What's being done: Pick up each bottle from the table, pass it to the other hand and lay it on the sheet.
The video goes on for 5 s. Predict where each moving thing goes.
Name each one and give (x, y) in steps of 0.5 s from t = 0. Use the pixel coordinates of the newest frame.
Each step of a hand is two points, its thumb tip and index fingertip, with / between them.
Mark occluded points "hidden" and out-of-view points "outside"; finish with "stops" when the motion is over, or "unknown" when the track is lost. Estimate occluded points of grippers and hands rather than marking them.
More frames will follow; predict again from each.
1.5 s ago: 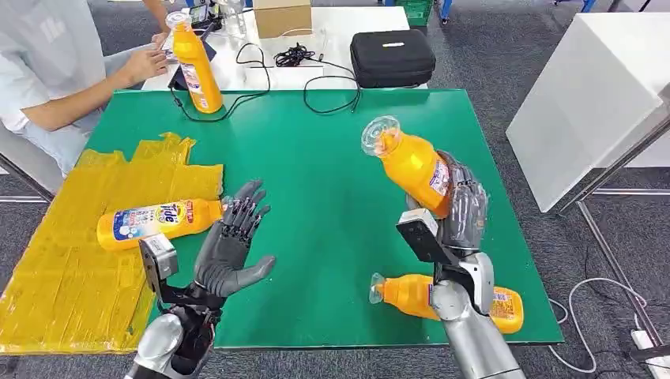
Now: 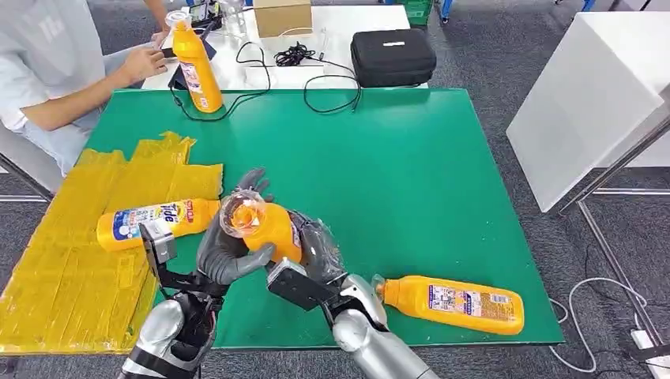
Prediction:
orange detergent bottle: (271, 230) (268, 234) (264, 237) (264, 239) (271, 231) (279, 219) (282, 219) (271, 223) (272, 224) (273, 228) (294, 217)
left robot hand: (273, 247)/(262, 170) (278, 245)/(260, 165) (283, 244)/(257, 160) (286, 244)/(260, 161) (292, 253)/(266, 176) (298, 267)/(272, 197) (298, 271)/(278, 201) (289, 267)/(264, 199) (283, 259)/(261, 181) (285, 260)/(269, 180) (301, 272)/(286, 192)
right robot hand: (276, 259)/(287, 211) (274, 264)/(284, 218) (271, 270)/(282, 225) (271, 272)/(283, 226) (276, 264)/(285, 209) (283, 252)/(284, 187) (284, 251)/(288, 186) (277, 255)/(278, 194) (276, 259)/(280, 196) (279, 260)/(281, 201) (296, 247)/(303, 190)

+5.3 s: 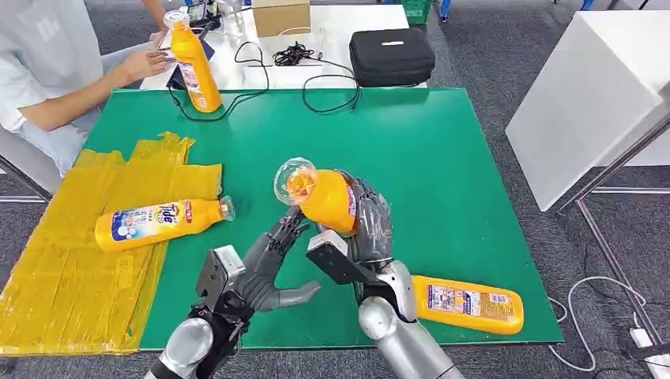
orange detergent bottle: (325, 198) (322, 196) (311, 198) (269, 229) (264, 236) (272, 235) (273, 233) (272, 232) (273, 236) (275, 237) (279, 240)
orange detergent bottle: (161, 221) (161, 221) (161, 221) (161, 221) (152, 224) (178, 95) stops
left robot hand: (318, 285)/(299, 207) (319, 285)/(300, 204) (315, 277)/(290, 202) (292, 259)/(270, 180) (285, 245)/(256, 170) (294, 252)/(273, 175) (298, 251)/(276, 174) (299, 245)/(283, 183) (299, 244)/(284, 203) (301, 245)/(286, 197) (306, 247)/(289, 182)
right robot hand: (318, 225)/(336, 171) (315, 223)/(335, 170) (305, 225)/(326, 173) (274, 261)/(278, 202) (269, 269)/(275, 210) (274, 266)/(282, 205) (275, 265)/(281, 204) (274, 264)/(282, 205) (274, 265)/(285, 207) (276, 267)/(286, 209) (280, 273)/(286, 211)
human hand on the left: (156, 50)/(170, 55) (154, 48)/(165, 55) (154, 47)/(166, 53) (146, 36)/(158, 42) (137, 223)/(125, 239) (173, 103)/(193, 119) (140, 44)/(152, 50) (152, 49)/(163, 57) stops

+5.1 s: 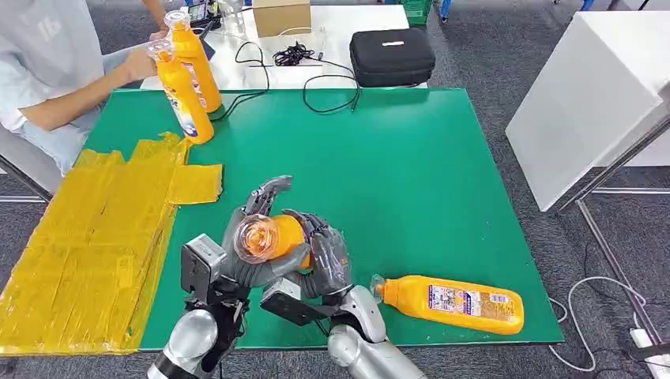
orange detergent bottle: (280, 241) (278, 243) (279, 244) (279, 242) (278, 242) (276, 241) (271, 237) (224, 222) (141, 202) (127, 205) (144, 223)
left robot hand: (307, 247)/(290, 179) (305, 243)/(270, 164) (305, 243)/(278, 173) (303, 240)/(294, 204) (302, 239)/(287, 219) (301, 238)/(285, 219) (294, 231)/(276, 215) (254, 211)/(233, 199) (191, 197)/(173, 176) (184, 212)/(179, 171) (197, 233)/(200, 195)
right robot hand: (281, 274)/(286, 211) (277, 273)/(283, 214) (278, 274)/(284, 215) (278, 273)/(289, 217) (278, 273)/(288, 215) (275, 273)/(284, 207) (267, 270)/(284, 199) (275, 261)/(305, 188) (304, 248)/(352, 173) (324, 244)/(377, 164) (335, 248)/(384, 168)

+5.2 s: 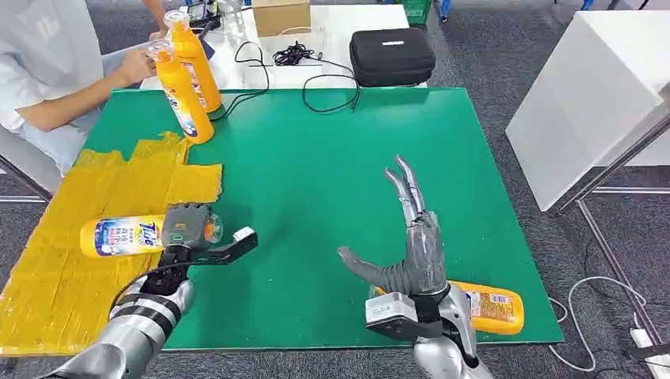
orange detergent bottle: (147, 233) (121, 240) (129, 239) (136, 238) (142, 236) (142, 236) (142, 222) (138, 155) (135, 88) stops
left robot hand: (199, 245)/(204, 208) (180, 240)/(183, 204) (187, 238)/(173, 193) (194, 235)/(162, 181) (198, 235)/(152, 173) (194, 240)/(148, 178) (201, 239)/(154, 181) (206, 242)/(161, 187) (211, 244)/(167, 193) (216, 244)/(172, 193) (218, 243)/(174, 191)
right robot hand: (339, 250)/(385, 171) (336, 254)/(376, 176) (363, 282)/(393, 206) (390, 309)/(411, 236) (416, 336)/(430, 266) (435, 353)/(455, 287) (441, 341)/(468, 286) (447, 332)/(468, 279) (453, 324)/(468, 273) (456, 319)/(468, 273) (458, 317)/(469, 273)
human hand on the left: (146, 51)/(157, 59) (148, 51)/(159, 59) (148, 51)/(159, 59) (148, 51)/(159, 59) (147, 51)/(159, 58) (140, 51)/(151, 58) (120, 55)/(130, 63) (124, 77)/(139, 87) (128, 98)/(148, 112) outside outside
human hand on the right: (153, 38)/(160, 46) (153, 38)/(160, 46) (153, 38)/(160, 46) (153, 38)/(160, 46) (153, 38)/(160, 46) (153, 38)/(160, 46) (151, 38)/(160, 46) (148, 39)/(157, 47) (144, 40)/(154, 47) (141, 61)/(148, 71) (140, 71)/(146, 82)

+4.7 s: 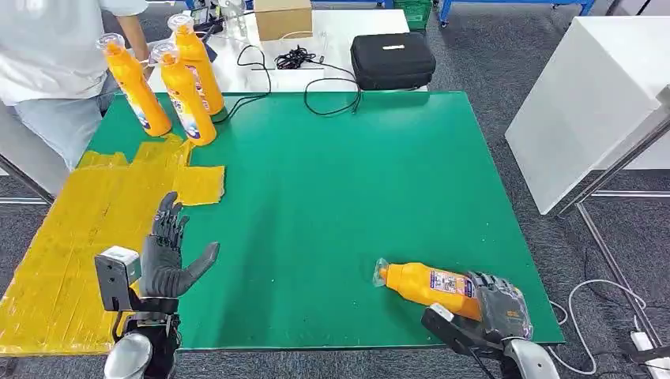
orange detergent bottle: (448, 290) (449, 290) (439, 284) (388, 206) (348, 190) (294, 205) (261, 224) (258, 224) (248, 217) (205, 198) (130, 196)
left robot hand: (218, 244)/(174, 193) (218, 242)/(175, 191) (223, 245)/(184, 192) (281, 268)/(275, 194) (301, 263)/(295, 194) (295, 250)/(282, 185) (284, 242)/(277, 180) (282, 240)/(273, 203) (270, 231)/(261, 198) (223, 220)/(215, 173) (152, 213)/(154, 173)
right robot hand: (457, 317)/(468, 273) (459, 317)/(470, 273) (451, 313)/(460, 268) (393, 243)/(412, 196) (352, 228)/(374, 185) (304, 245)/(320, 200) (277, 262)/(287, 217) (275, 266)/(286, 218) (283, 276)/(295, 211) (312, 262)/(345, 193) (342, 254)/(384, 181)
human hand on the left: outside outside outside (76, 28)/(91, 30) (102, 10)/(118, 12) (110, 11)/(127, 19) (114, 16)/(128, 25) (108, 10)/(123, 18) (104, 10)/(120, 15) (105, 10)/(119, 14) (99, 4)/(112, 5)
human hand on the right: (139, 69)/(146, 81) (141, 72)/(147, 83) (139, 72)/(144, 83) (99, 30)/(110, 38) (97, 7)/(113, 8) (98, 11)/(114, 11) (107, 14)/(122, 19) (98, 5)/(111, 4) (99, 3)/(114, 5) (101, 3)/(116, 5) (91, 3)/(109, 3)

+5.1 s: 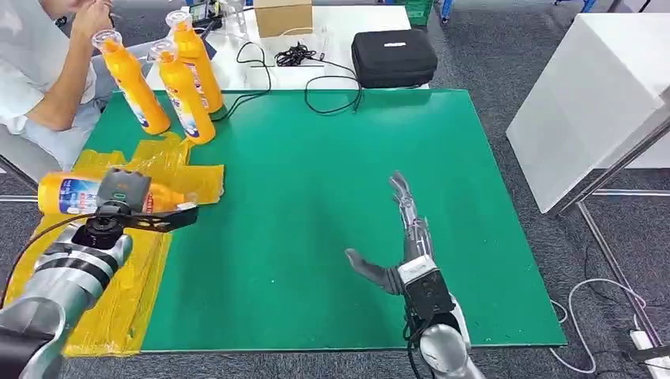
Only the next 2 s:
orange detergent bottle: (113, 196) (114, 203) (115, 210) stops
left robot hand: (136, 211)/(141, 175) (154, 210)/(146, 175) (173, 208)/(150, 176) (194, 207)/(162, 161) (208, 207)/(172, 146)
right robot hand: (348, 252)/(392, 179) (350, 254)/(393, 182) (353, 256)/(395, 185) (364, 264)/(393, 197) (375, 271)/(389, 208)
human hand on the left: (97, 2)/(110, 3) (99, 3)/(113, 9) (100, 3)/(115, 14) (93, 66)/(97, 83) (86, 129)/(77, 150)
human hand on the right: (89, 3)/(107, 2) (92, 8)/(109, 9) (96, 12)/(111, 16) (109, 19)/(122, 23) (120, 25)/(132, 27)

